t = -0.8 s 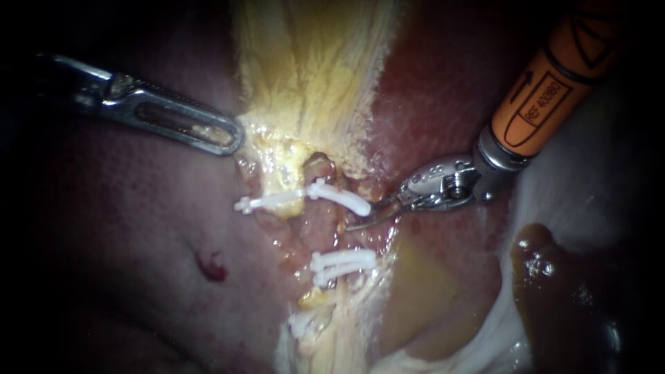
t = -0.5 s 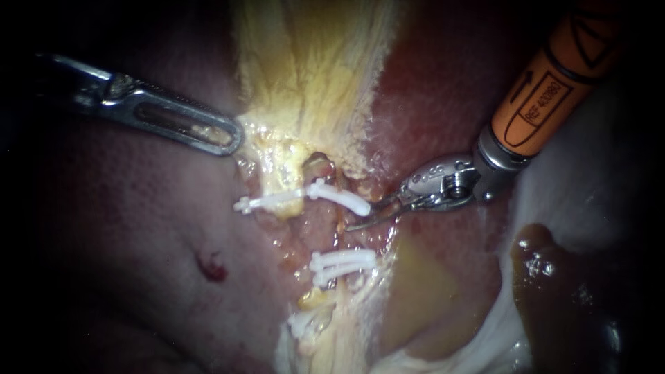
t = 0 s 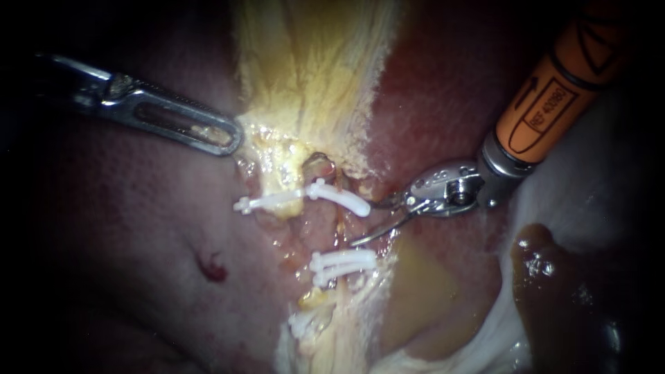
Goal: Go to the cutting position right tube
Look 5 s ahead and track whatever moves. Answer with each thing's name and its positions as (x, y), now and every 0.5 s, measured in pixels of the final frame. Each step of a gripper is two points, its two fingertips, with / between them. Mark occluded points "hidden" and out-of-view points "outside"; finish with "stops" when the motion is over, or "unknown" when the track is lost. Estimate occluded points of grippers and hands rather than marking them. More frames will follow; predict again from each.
right gripper: (351, 207)/(350, 245) (356, 206)/(358, 246) (358, 210)/(359, 252) (349, 216)/(350, 261) (336, 219)/(338, 264) (318, 222)/(321, 266) (304, 223)/(308, 266) (305, 235)/(317, 282) (303, 250)/(327, 299) (290, 246)/(310, 297) (278, 241)/(298, 292)

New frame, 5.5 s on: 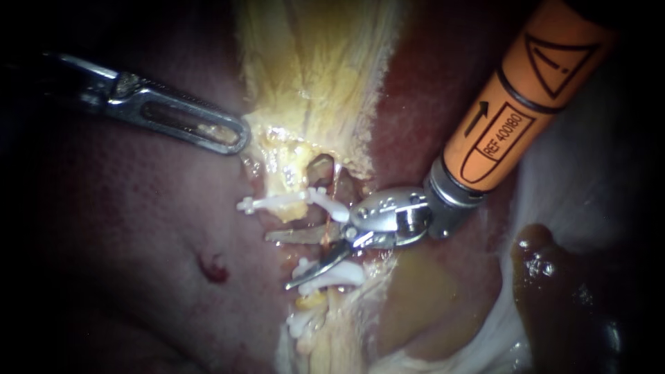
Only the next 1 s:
right gripper: (266, 236)/(286, 288) (262, 234)/(278, 287) (261, 243)/(277, 298)

